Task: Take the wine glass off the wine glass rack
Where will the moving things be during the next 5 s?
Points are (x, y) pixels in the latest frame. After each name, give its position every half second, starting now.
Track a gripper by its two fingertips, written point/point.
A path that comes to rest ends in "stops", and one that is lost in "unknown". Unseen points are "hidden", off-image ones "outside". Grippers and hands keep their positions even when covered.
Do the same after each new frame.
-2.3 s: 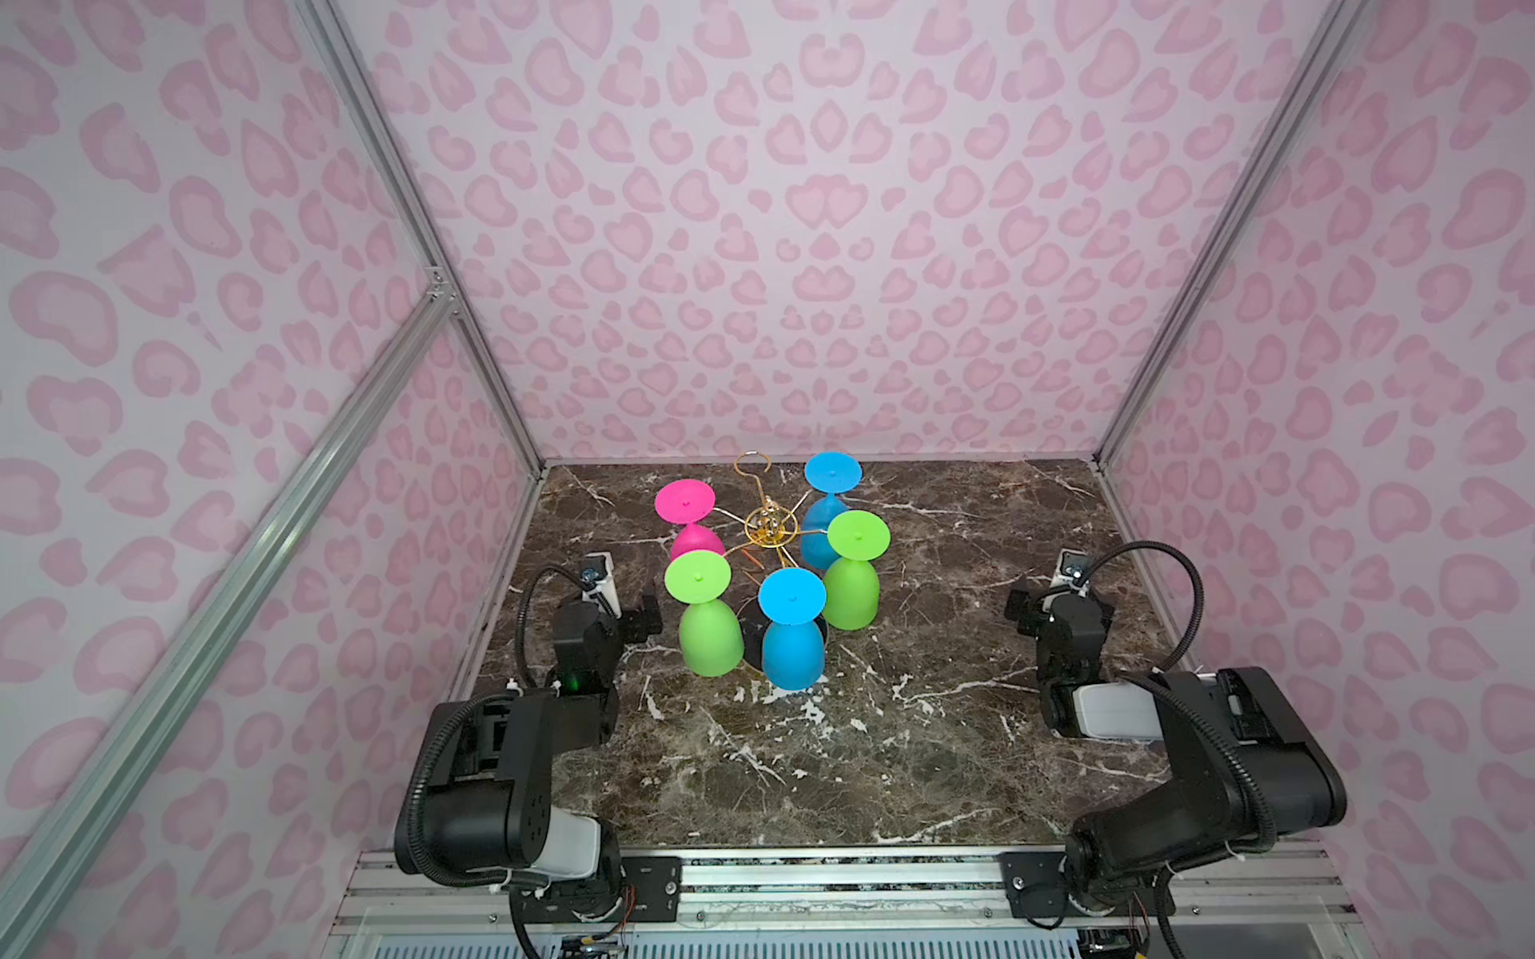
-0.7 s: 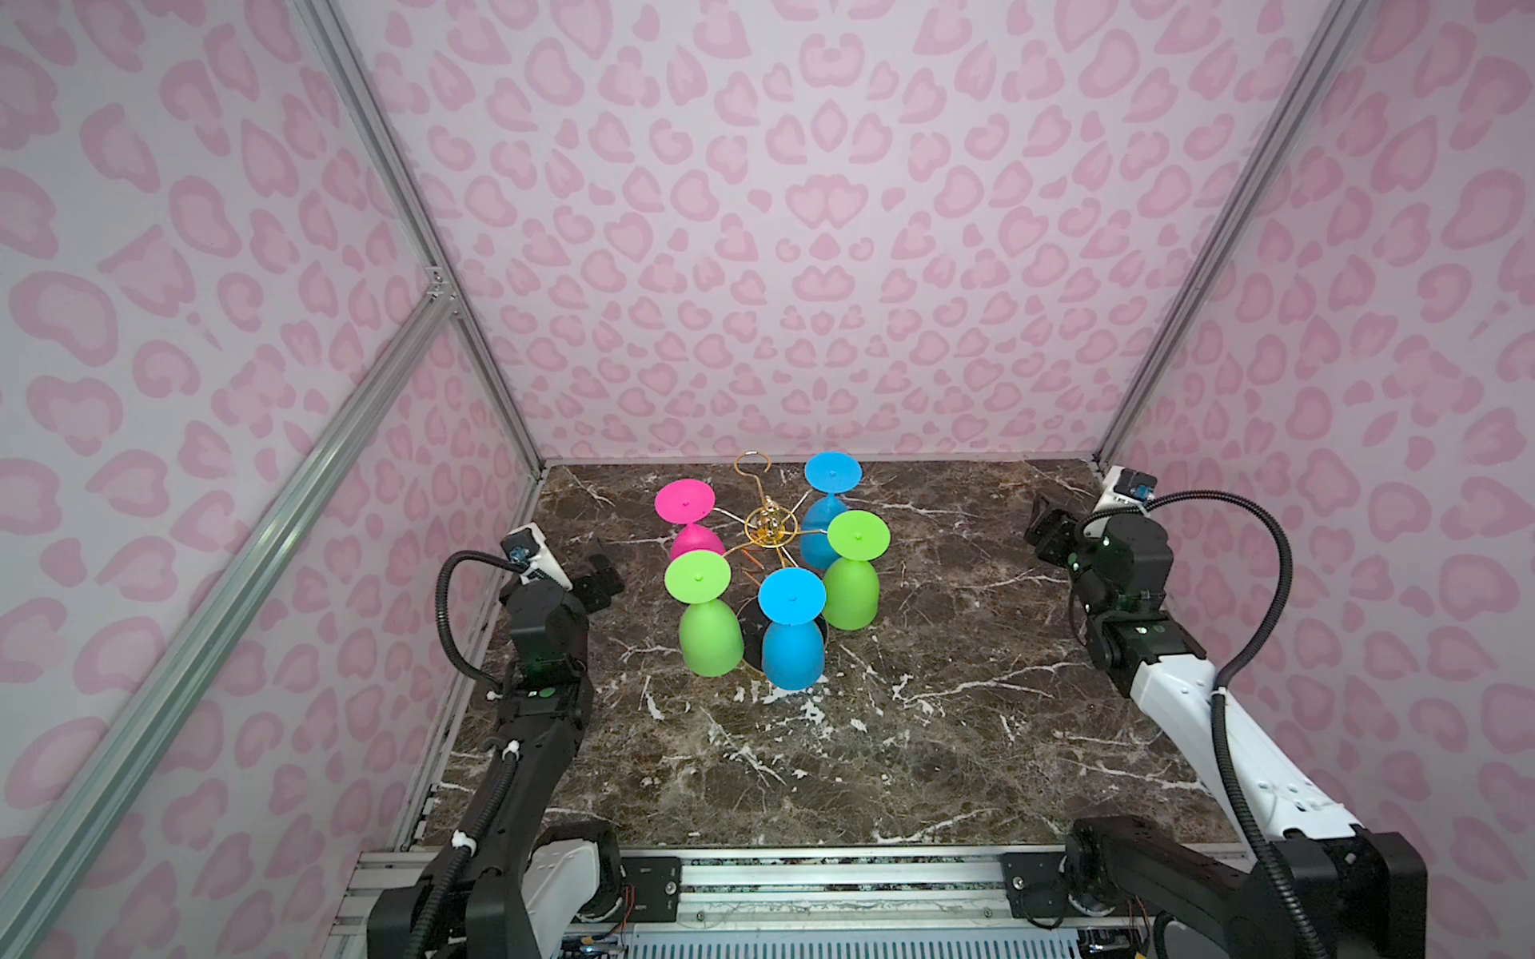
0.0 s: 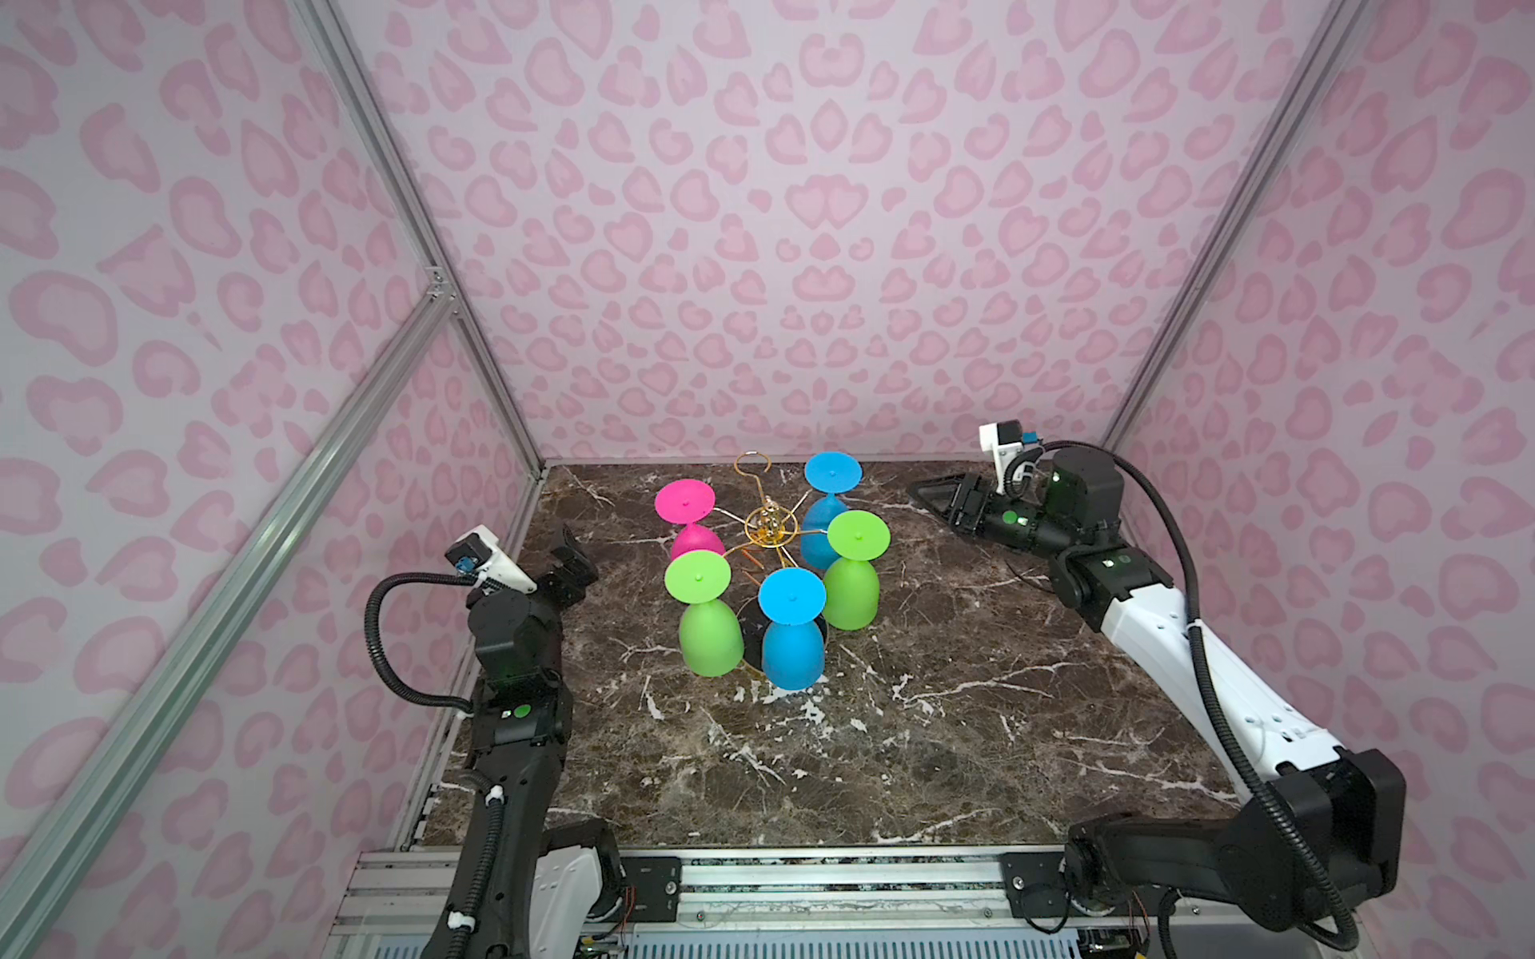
green wine glass: (854, 575) (854, 575) (854, 575) (854, 575) (853, 567) (851, 559) (842, 566) (832, 561) (838, 573) (877, 545) (924, 508)
robot's left gripper: (505, 559)/(564, 526) (505, 559)/(564, 527) (505, 560)/(564, 527) (505, 561)/(563, 528) (505, 561)/(564, 528) (505, 562)/(564, 528) (504, 561)/(563, 528) (503, 562)/(561, 528) (502, 565)/(561, 531) (496, 567)/(555, 531) (477, 562)/(532, 516)
robot's right gripper: (908, 487)/(920, 498) (877, 517)/(885, 526) (875, 520)/(880, 527) (878, 521)/(880, 523) (878, 514)/(879, 515) (876, 506)/(876, 507) (862, 512)/(862, 513) (850, 511)/(851, 512) (851, 523)/(851, 524) (871, 550)/(871, 551) (971, 521)/(972, 522)

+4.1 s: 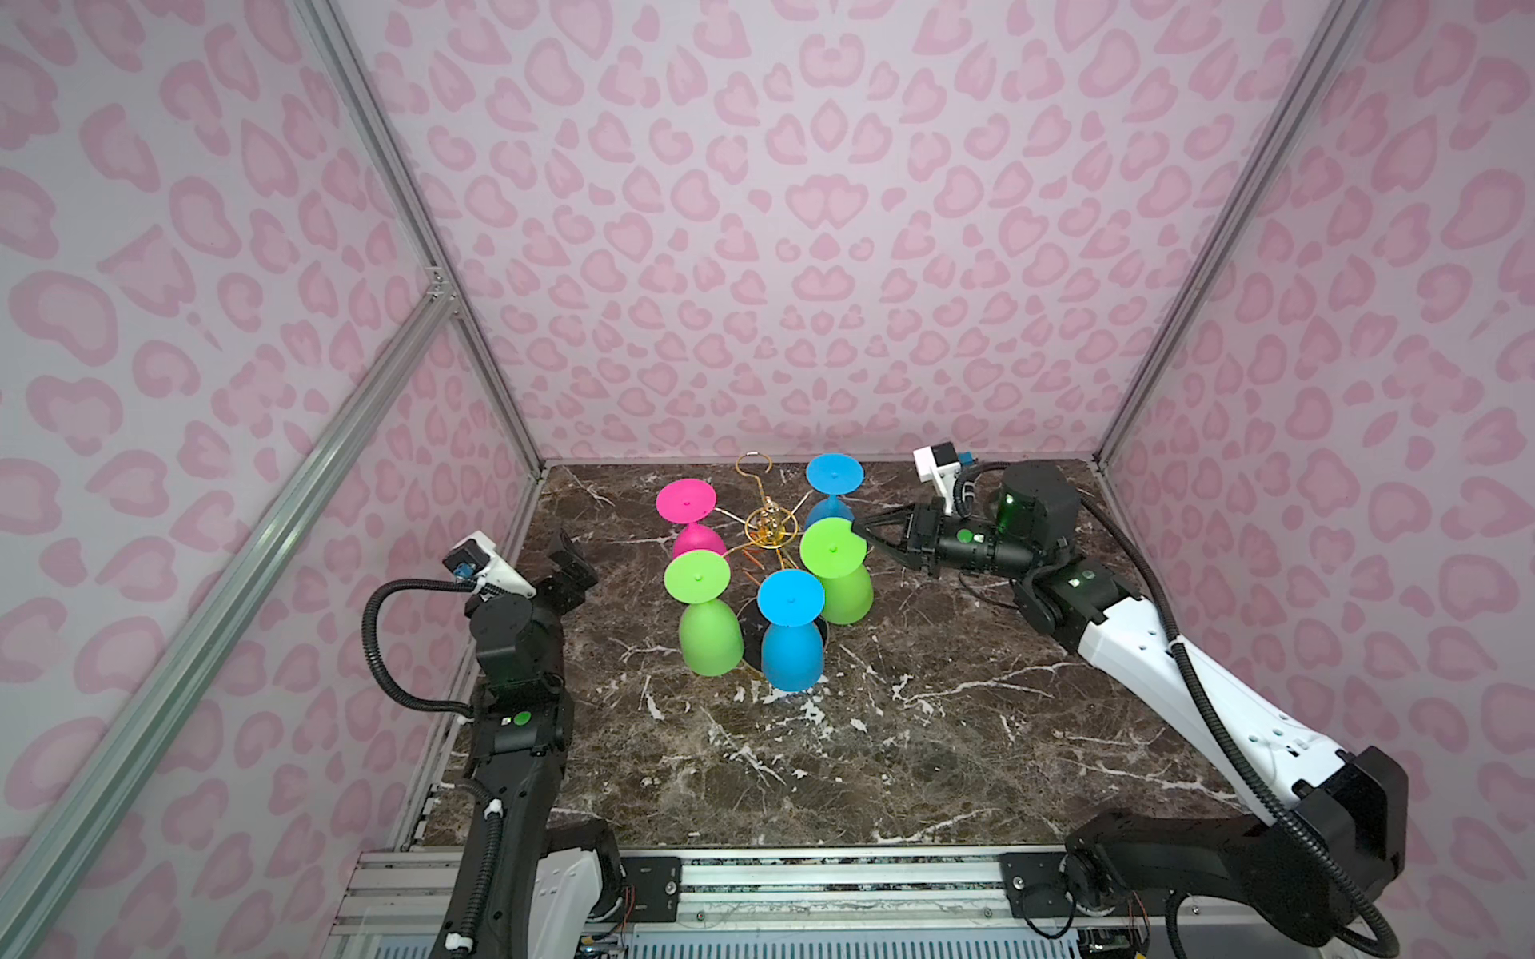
green wine glass: (839, 575) (887, 538) (934, 500) (960, 462) (902, 420) (883, 417) (873, 415) (880, 408) (887, 388) stops
robot's left gripper: (501, 566)/(560, 531) (492, 572)/(550, 533) (468, 551)/(524, 505) (628, 420)/(655, 406) (794, 408)/(808, 399) (856, 415)/(865, 409) (866, 411)/(870, 406) (872, 398)/(873, 397) (876, 375)/(876, 374) stops
robot's right gripper: (853, 526)/(853, 527) (882, 554)/(883, 554) (985, 503)/(985, 504) (980, 423)/(980, 423) (929, 396)/(930, 395) (900, 395)/(901, 395) (892, 387)/(893, 387) (899, 371)/(904, 369) (931, 471)/(984, 436) (895, 476)/(956, 425) (872, 437)/(937, 387)

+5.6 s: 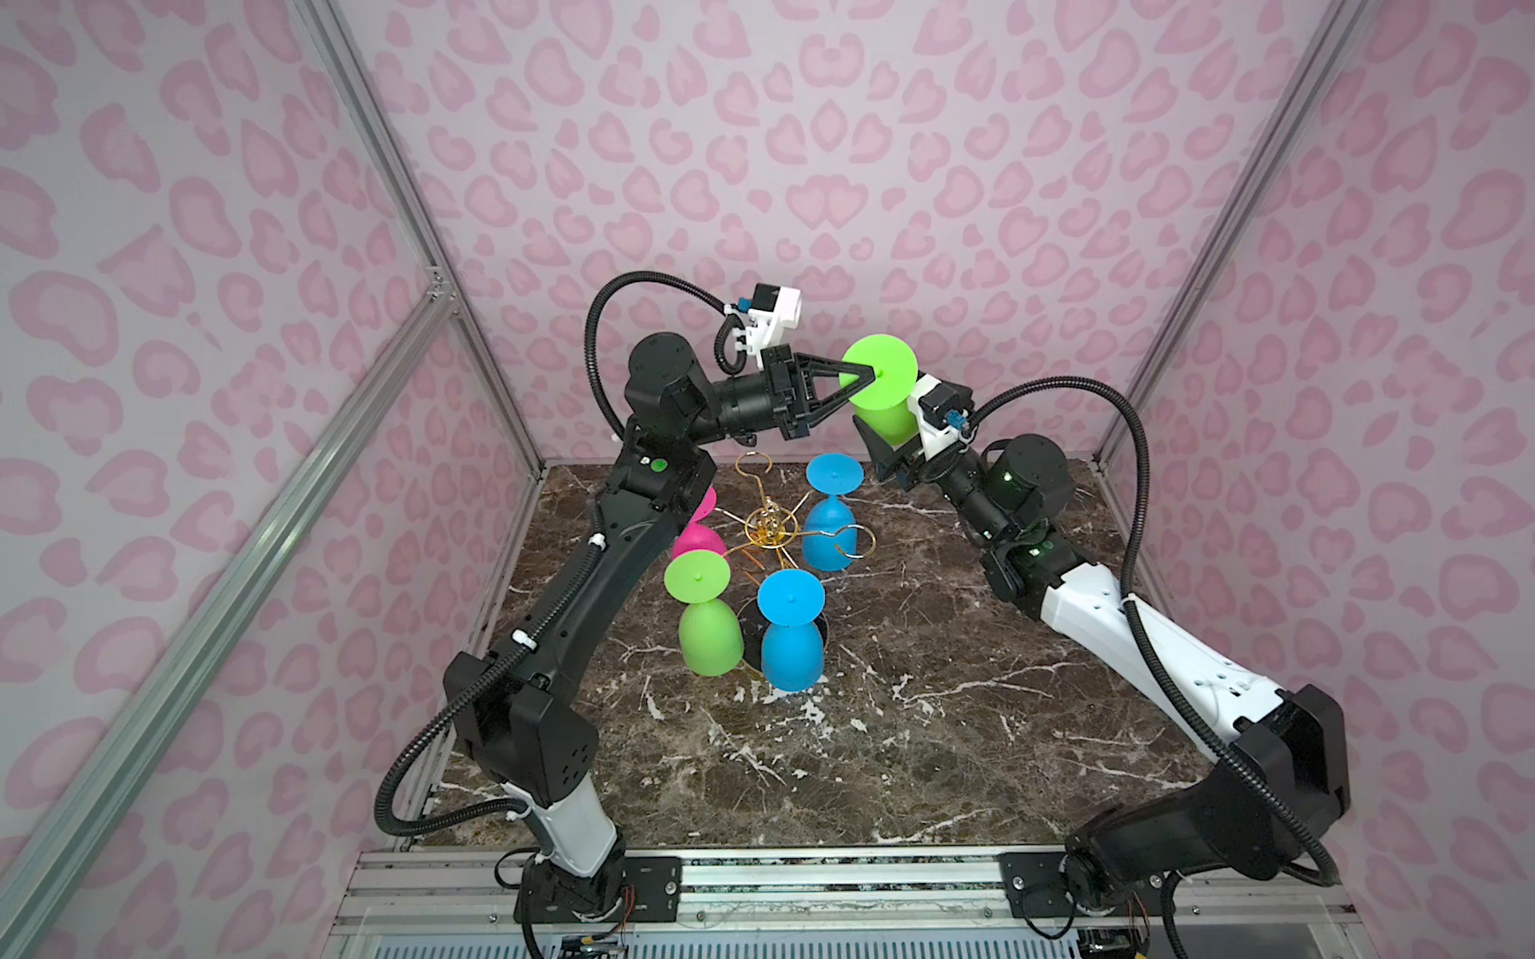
green wine glass: (883, 396) (885, 394) (899, 393) (919, 386) (924, 399) (915, 426) (900, 444) (891, 453) (888, 452) (900, 434) (871, 396)
robot's left gripper: (873, 376)/(873, 375) (873, 372)/(873, 370) (869, 375)/(868, 356) (823, 370)/(829, 356) (805, 356)/(830, 371) (833, 380)/(853, 414) (845, 375)/(862, 410) (855, 388)/(863, 404) (854, 392)/(855, 396) (849, 381)/(852, 384) (803, 356)/(806, 358)
robot's right gripper: (857, 416)/(913, 374) (860, 415)/(907, 378) (869, 425)/(914, 388) (898, 410)/(944, 379) (903, 440)/(946, 414) (899, 460)/(939, 435) (882, 478)/(919, 453) (873, 486)/(910, 461) (869, 485)/(908, 460) (886, 475)/(939, 442) (978, 459)/(1020, 436)

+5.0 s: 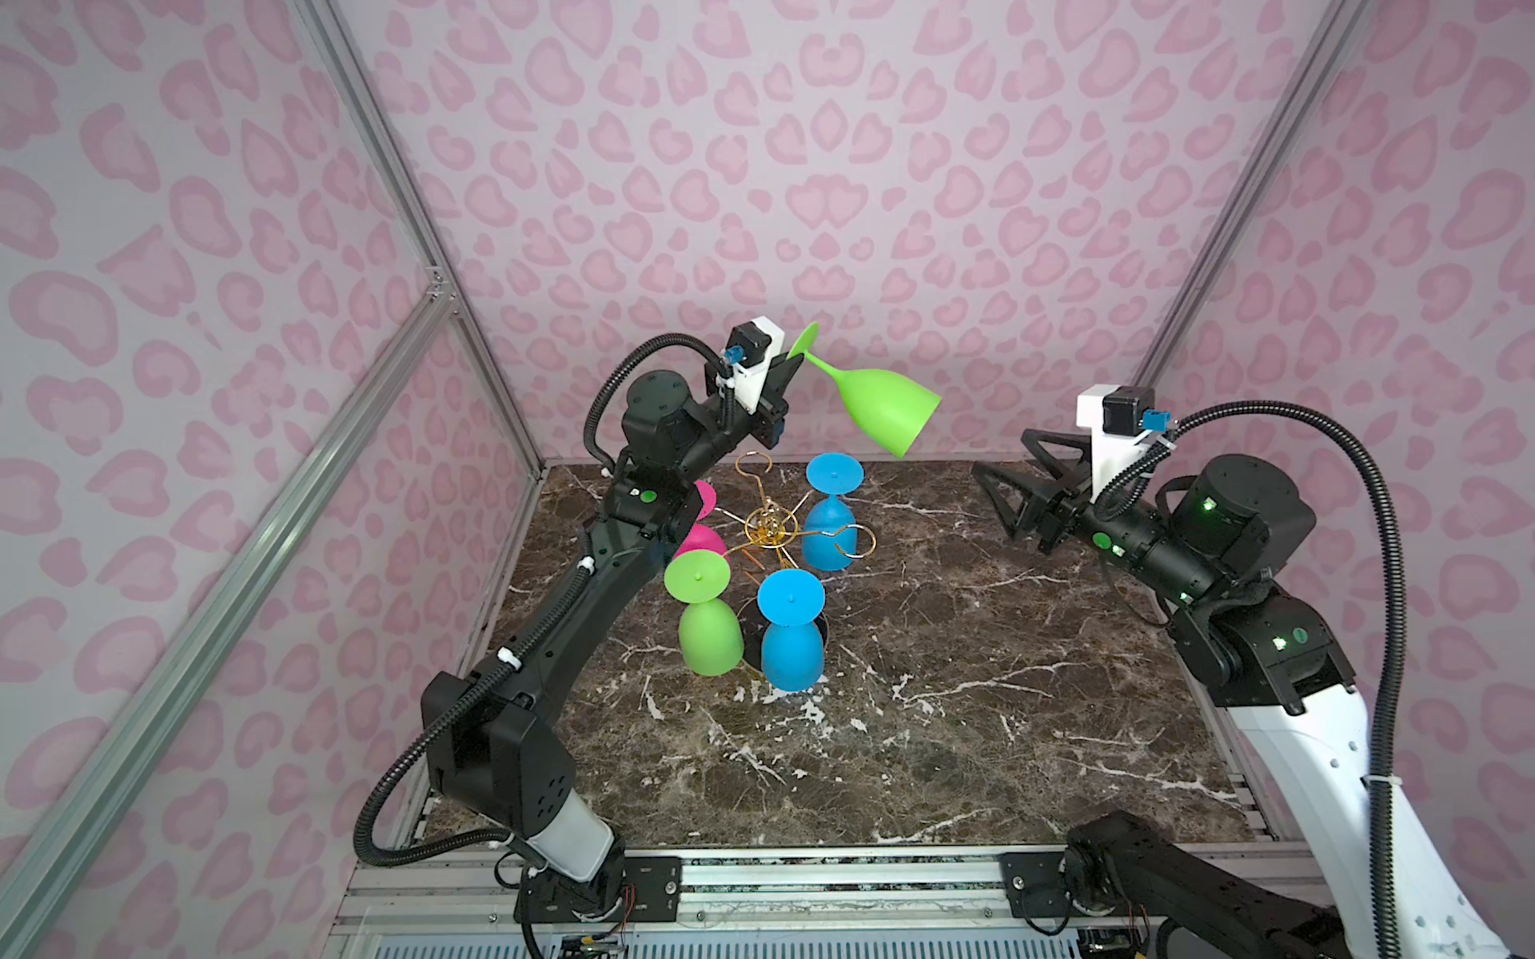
green wine glass: (871, 396) (883, 405) (883, 403) (883, 388) (887, 369) (955, 316) (926, 369) (912, 431) (913, 479) (912, 502) (911, 511)
robot's left gripper: (802, 355)/(805, 358) (809, 361)/(812, 363) (811, 360)/(814, 363) (809, 354)/(811, 356) (786, 341)/(817, 363) (680, 338)/(735, 360) (569, 386)/(646, 395) (542, 461)/(624, 463) stops
robot's right gripper: (974, 463)/(1020, 436) (956, 439)/(978, 429) (936, 417)/(951, 411) (930, 400)/(932, 399) (940, 378)/(941, 378) (1006, 328)/(1008, 328) (968, 371)/(970, 371) (938, 434)/(940, 434) (942, 470)/(944, 470) (940, 493)/(942, 492) (938, 499)/(940, 498)

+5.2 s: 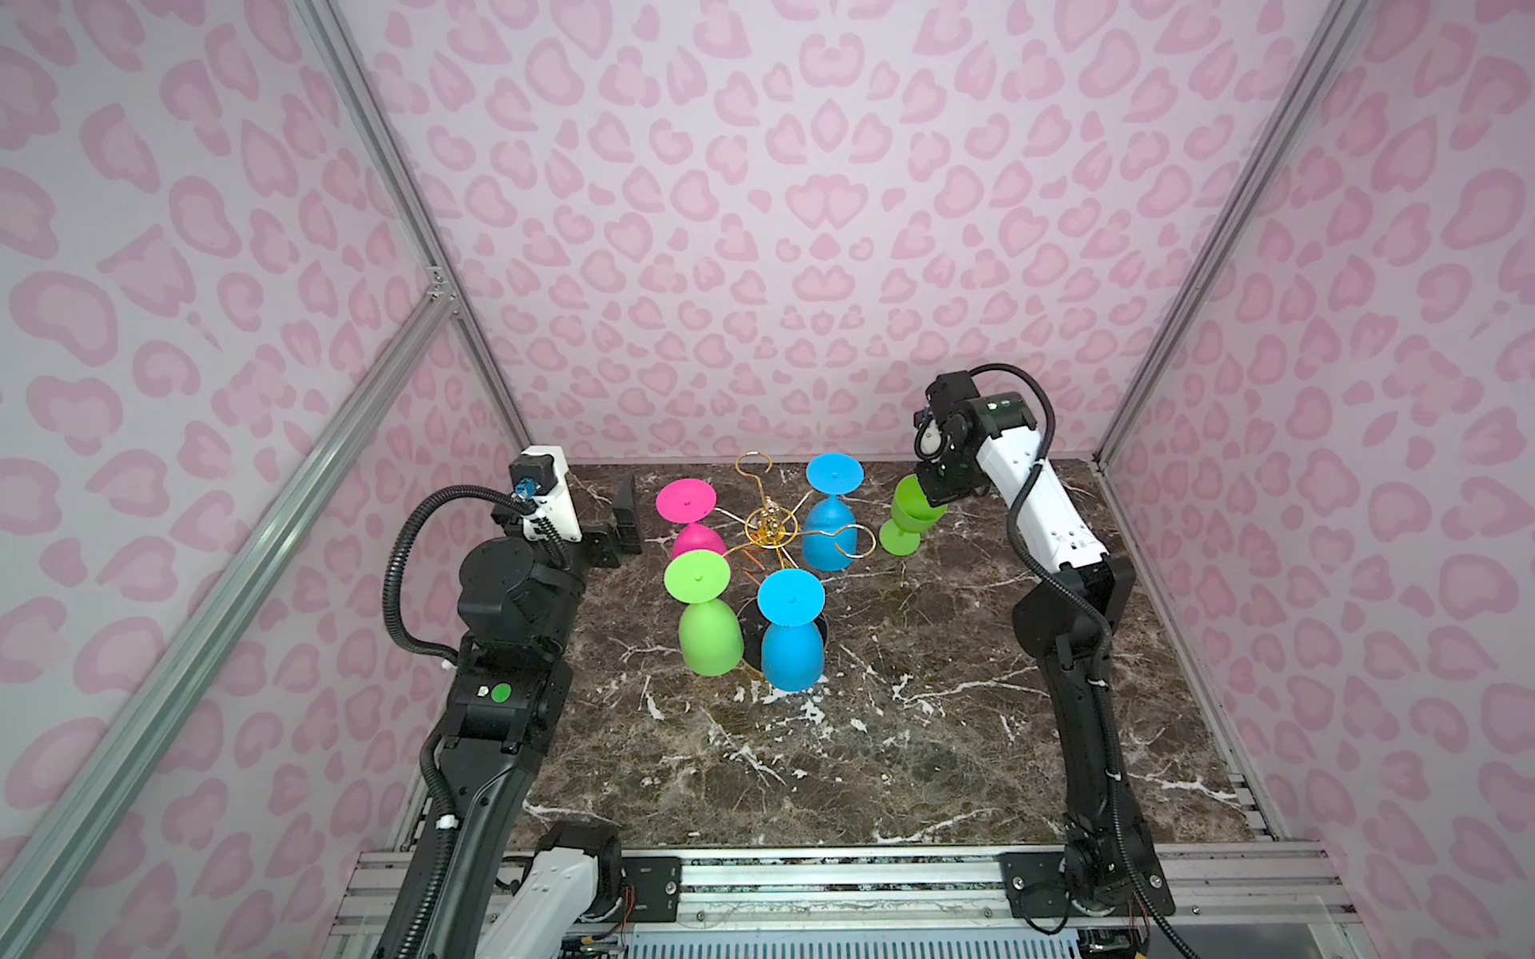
robot's right gripper: (938, 498)/(940, 497) (928, 494)/(942, 490) (924, 458)/(941, 456) (952, 427)/(969, 428) (914, 535)/(927, 533) (857, 580)/(865, 583) (823, 580)/(830, 584) (811, 583)/(818, 588) (811, 583)/(815, 586) stops

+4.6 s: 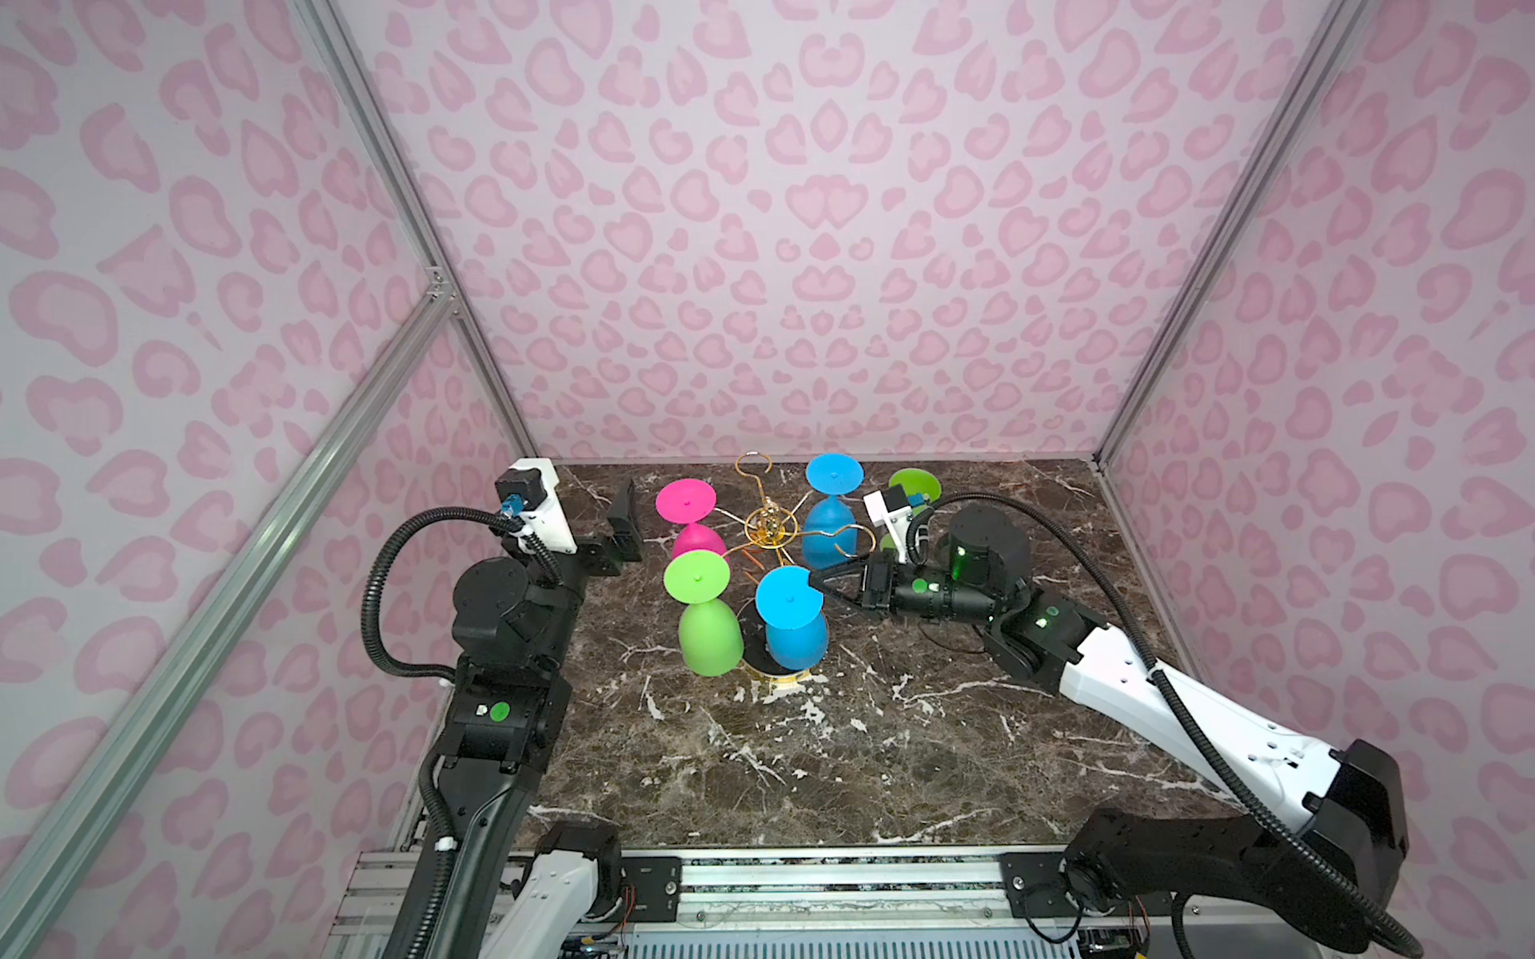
blue wine glass: (794, 621) (791, 619) (790, 612) (786, 603) (779, 596) (772, 592) (770, 598) (779, 621) (806, 639) (863, 635) (938, 557)
robot's left gripper: (549, 480)/(628, 480) (545, 481)/(626, 481) (543, 482)/(624, 482) (542, 483)/(623, 483) (538, 485)/(620, 485) (536, 488)/(619, 488) (537, 491)/(619, 491) (536, 491)/(619, 491) (541, 491)/(622, 490) (541, 484)/(619, 479) (553, 452)/(623, 447)
robot's right gripper: (810, 578)/(811, 579) (810, 575)/(810, 576) (812, 570)/(812, 570) (811, 557)/(812, 558) (803, 547)/(804, 548) (790, 546)/(790, 546) (783, 553)/(784, 553) (780, 584)/(781, 584) (805, 606)/(806, 606) (864, 600)/(865, 601) (966, 543)/(967, 543)

